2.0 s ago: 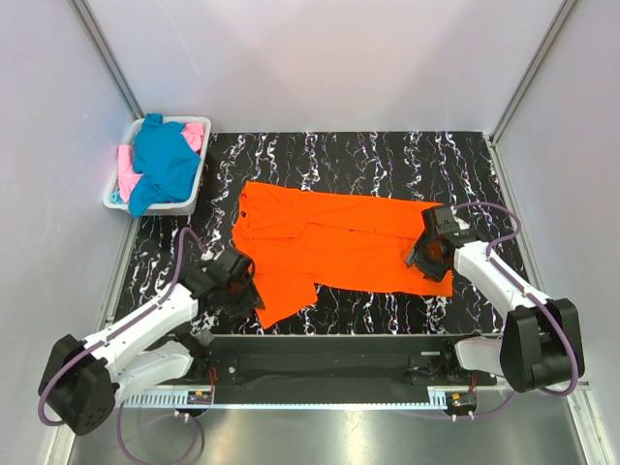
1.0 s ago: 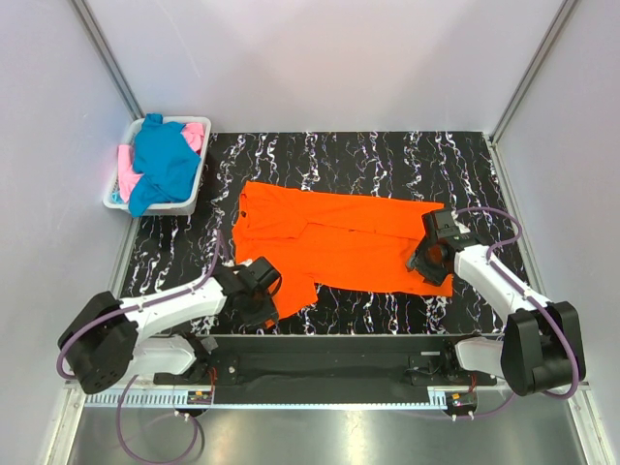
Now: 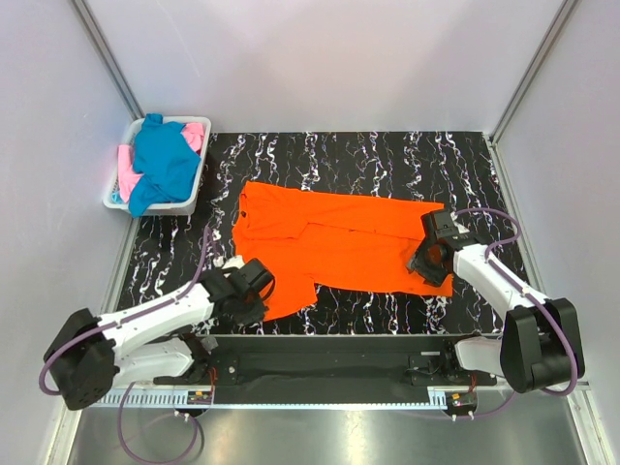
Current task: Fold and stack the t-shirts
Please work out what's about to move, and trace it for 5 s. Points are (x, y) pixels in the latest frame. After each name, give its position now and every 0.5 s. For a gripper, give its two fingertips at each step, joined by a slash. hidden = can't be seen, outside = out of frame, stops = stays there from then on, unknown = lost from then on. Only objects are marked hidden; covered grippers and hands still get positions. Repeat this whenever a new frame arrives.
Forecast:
robot's left gripper: (261, 317)/(261, 317) (260, 307)/(260, 307) (259, 299)/(259, 299) (257, 297)/(257, 297) (257, 296)/(257, 296) (255, 294)/(255, 294) (254, 293)/(254, 293) (253, 294)/(253, 294) (251, 295)/(251, 295) (250, 294)/(250, 294) (247, 279)/(247, 279)
robot's right gripper: (410, 271)/(424, 281) (425, 270)/(440, 281) (433, 286)/(445, 298) (436, 287)/(446, 300) (437, 282)/(446, 295) (440, 286)/(448, 298) (441, 293)/(444, 298) (441, 289)/(448, 300) (442, 287)/(447, 295) (443, 289)/(443, 289) (449, 280)/(449, 280)

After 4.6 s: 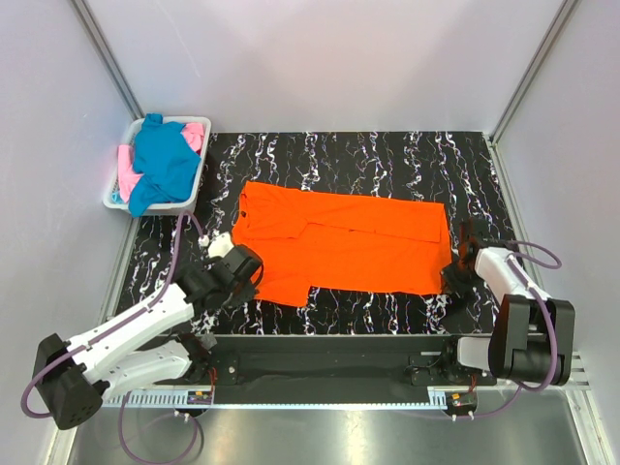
orange t-shirt: (335, 243) (338, 237) (339, 229) (338, 224) stops
robot's left gripper: (250, 292)/(250, 292) (247, 272)/(247, 272) (243, 227)/(243, 227) (252, 202)/(252, 202) (245, 193)/(245, 193) (251, 194)/(251, 194) (281, 224)/(282, 223) (287, 230)/(294, 228) (291, 222)/(291, 222) (303, 190)/(304, 190) (289, 211)/(301, 210)
robot's right gripper: (445, 289)/(445, 289) (449, 274)/(449, 274) (445, 251)/(445, 251) (439, 223)/(439, 223) (432, 210)/(440, 220) (428, 202)/(436, 212) (395, 226)/(404, 233) stops

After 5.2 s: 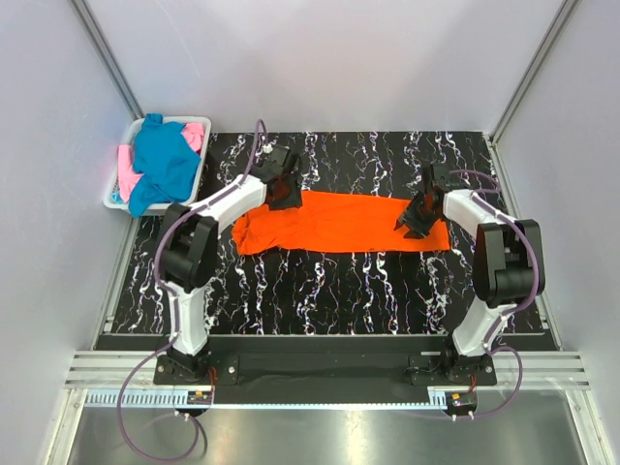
orange t-shirt: (339, 221) (339, 221) (338, 222) (338, 223) (335, 230) (332, 237) (327, 243) (326, 243) (327, 243) stops
robot's left gripper: (286, 207)/(298, 205) (277, 221)/(289, 218) (273, 230)/(284, 228) (258, 226)/(268, 223) (262, 206)/(272, 203) (272, 192)/(283, 187) (278, 179)/(290, 173) (273, 194)/(284, 188) (302, 231)/(310, 229) (299, 246)/(307, 244) (305, 255)/(313, 253)
robot's right gripper: (395, 228)/(404, 235) (397, 208)/(408, 214) (401, 221)/(412, 225) (402, 229)/(413, 233) (394, 254)/(406, 257) (359, 285)/(370, 287) (354, 255)/(368, 258) (346, 218)/(361, 221) (333, 224)/(347, 227) (301, 198)/(312, 201) (295, 203)/(306, 207)

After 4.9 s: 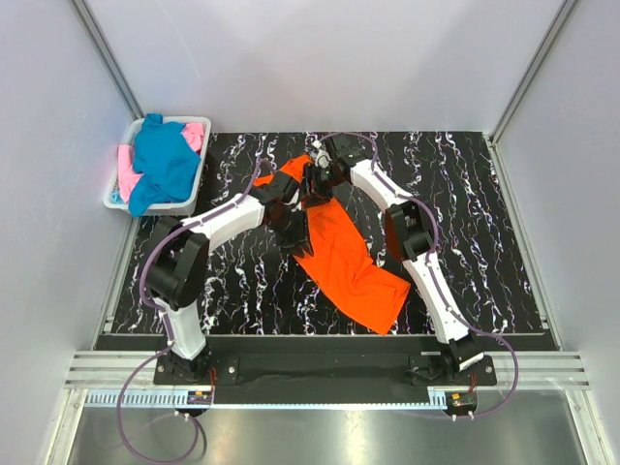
orange t-shirt: (329, 243) (346, 235) (362, 228) (362, 228) (362, 227) (359, 224) (350, 229) (345, 236) stops
robot's left gripper: (305, 255)/(313, 253) (302, 258)/(310, 256) (306, 261)/(314, 259) (326, 261)/(335, 260) (365, 297)/(371, 298) (354, 287)/(360, 288) (334, 296)/(341, 297) (316, 303)/(324, 305) (306, 290)/(319, 291) (302, 311)/(313, 309) (304, 316)/(315, 313)
robot's right gripper: (295, 203)/(305, 207) (322, 186)/(334, 191) (341, 172)/(353, 178) (344, 159)/(357, 164) (355, 169)/(368, 173) (369, 180)/(383, 183) (374, 176)/(389, 180) (376, 182)/(392, 187) (380, 254)/(398, 260) (368, 290)/(386, 297) (361, 311)/(379, 319)

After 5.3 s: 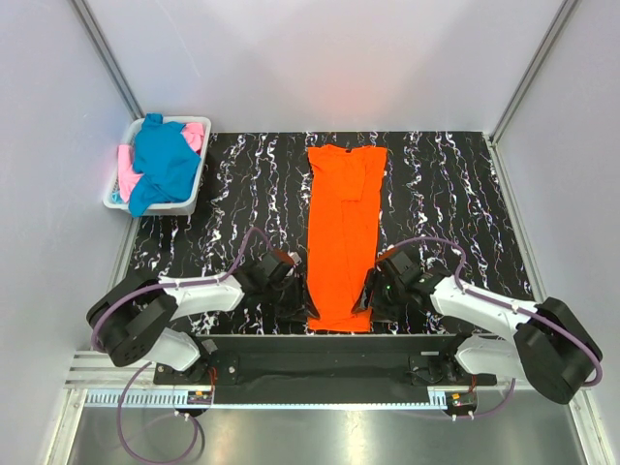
orange t-shirt: (344, 237) (343, 238) (344, 238) (345, 228) (346, 212) (345, 200) (344, 191) stops
robot's left gripper: (310, 319)/(319, 316) (311, 320)/(311, 320) (310, 313)/(310, 313) (315, 288)/(315, 288) (312, 248)/(312, 248) (318, 214)/(318, 214) (307, 200)/(316, 198) (298, 197)/(309, 194) (301, 191)/(304, 190) (311, 214)/(311, 214) (318, 208)/(318, 208)
robot's right gripper: (353, 311)/(370, 319) (359, 320)/(359, 320) (364, 317)/(364, 317) (369, 300)/(369, 300) (377, 250)/(377, 250) (369, 224)/(369, 224) (369, 196)/(373, 198) (370, 188)/(380, 191) (376, 197)/(384, 200) (371, 203)/(379, 206) (365, 212)/(373, 216)

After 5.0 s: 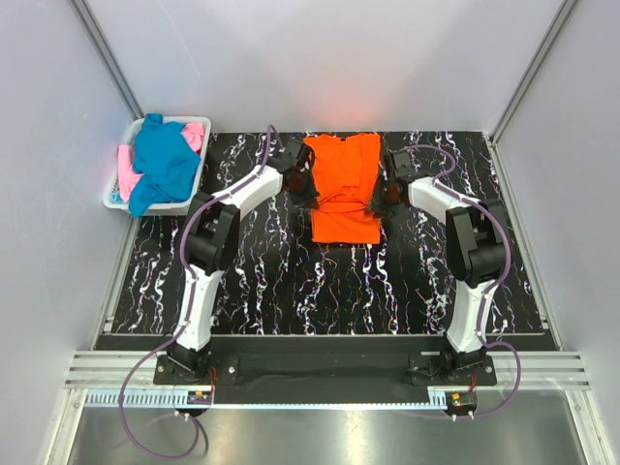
orange t-shirt: (344, 188) (344, 188) (344, 188) (344, 188) (344, 188) (344, 188) (344, 188) (344, 188) (344, 188) (344, 196) (344, 205)
robot's left gripper: (319, 207)/(319, 207) (319, 210)/(320, 210) (318, 197)/(318, 197) (291, 200)/(293, 199) (302, 234)/(309, 231) (307, 241)/(315, 235) (308, 241)/(315, 234) (308, 236)/(314, 229) (314, 240)/(321, 233) (314, 241)/(314, 241) (307, 253)/(307, 253)
robot's right gripper: (365, 212)/(374, 216) (361, 206)/(369, 209) (359, 189)/(367, 192) (375, 192)/(383, 195) (374, 215)/(386, 220) (371, 243)/(383, 247) (369, 239)/(380, 244) (373, 239)/(383, 243) (373, 238)/(382, 242) (375, 241)/(375, 241) (374, 256)/(374, 256)

